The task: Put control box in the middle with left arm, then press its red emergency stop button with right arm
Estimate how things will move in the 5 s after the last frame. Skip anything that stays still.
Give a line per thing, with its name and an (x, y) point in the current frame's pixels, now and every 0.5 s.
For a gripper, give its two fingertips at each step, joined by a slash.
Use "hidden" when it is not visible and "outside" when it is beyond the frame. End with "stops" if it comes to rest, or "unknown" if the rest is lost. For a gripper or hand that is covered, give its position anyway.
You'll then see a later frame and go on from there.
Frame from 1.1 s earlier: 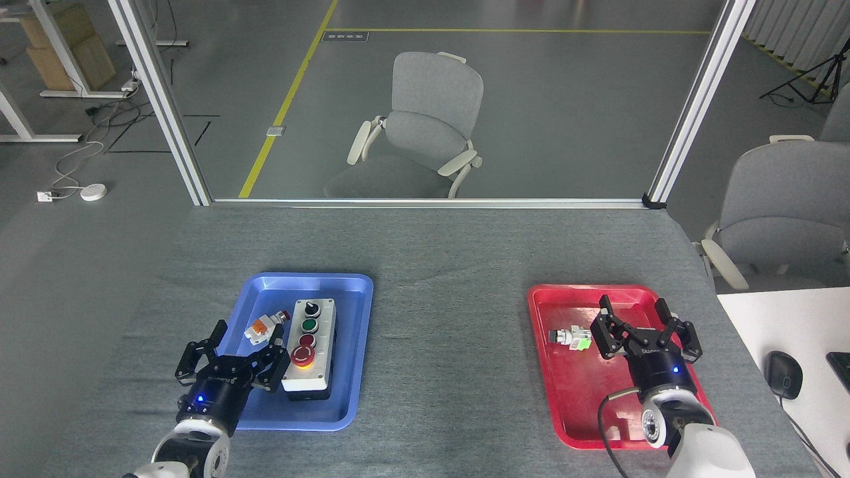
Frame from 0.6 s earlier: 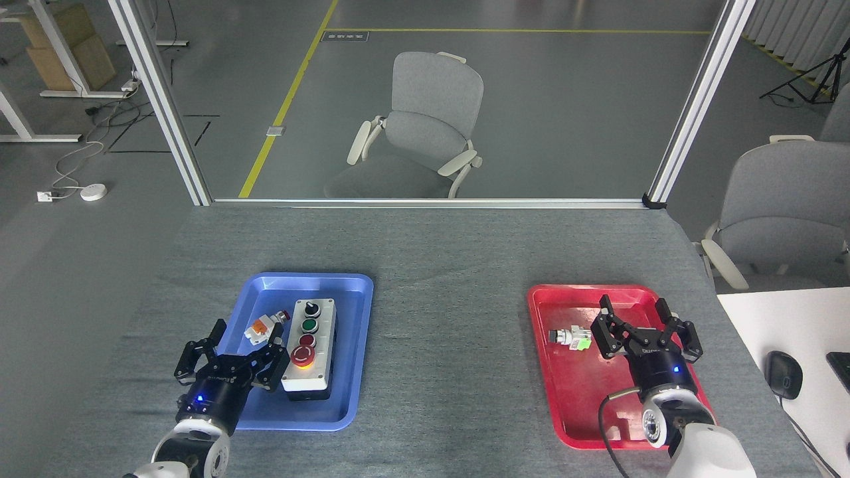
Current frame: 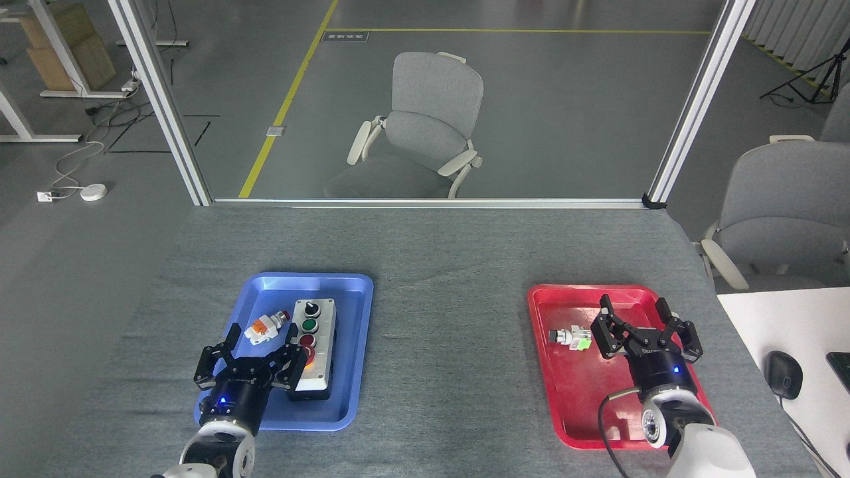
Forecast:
grey control box with buttons: (309, 348) (309, 348) (309, 348) (307, 348) (306, 343) (339, 330) (411, 326) (447, 355) (444, 362) stops
robot's left gripper: (237, 326)/(289, 324) (258, 337)/(312, 337) (271, 358)/(322, 357) (270, 366)/(320, 364) (286, 363)/(302, 362) (311, 336)/(324, 335) (397, 339)/(411, 340) (435, 369)/(449, 372) (424, 372)/(442, 376) (409, 368)/(459, 379) (387, 348)/(440, 357)

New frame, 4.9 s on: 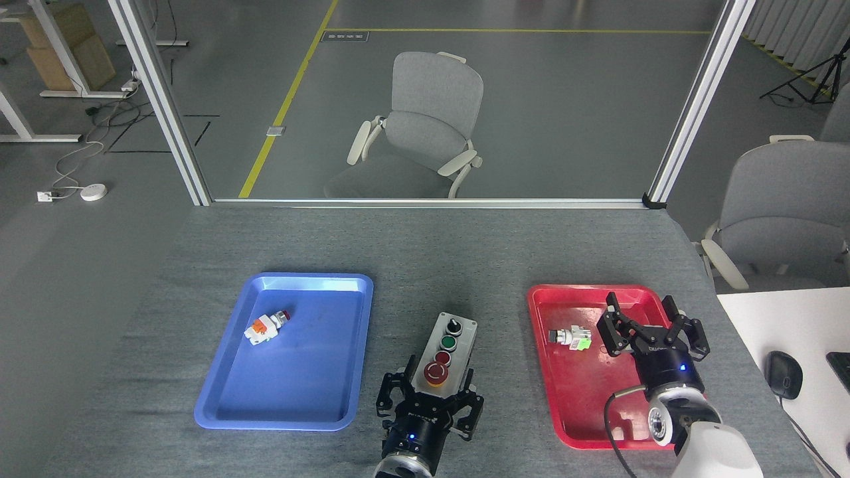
robot's left gripper: (410, 356)/(461, 366) (288, 324)/(342, 326) (233, 315)/(287, 313) (213, 318)/(265, 322) (208, 316)/(260, 319) (211, 317)/(263, 320) (212, 315)/(263, 318) (214, 313)/(266, 316) (220, 309)/(272, 312) (222, 323)/(271, 319) (221, 323)/(269, 319)
robot's right gripper: (663, 298)/(612, 296) (638, 280)/(619, 279) (499, 275)/(499, 275) (416, 349)/(416, 349) (421, 350)/(421, 350) (426, 368)/(426, 368) (499, 307)/(461, 313) (641, 305)/(598, 294) (682, 296)/(633, 290) (688, 295)/(638, 289) (672, 317)/(618, 314)

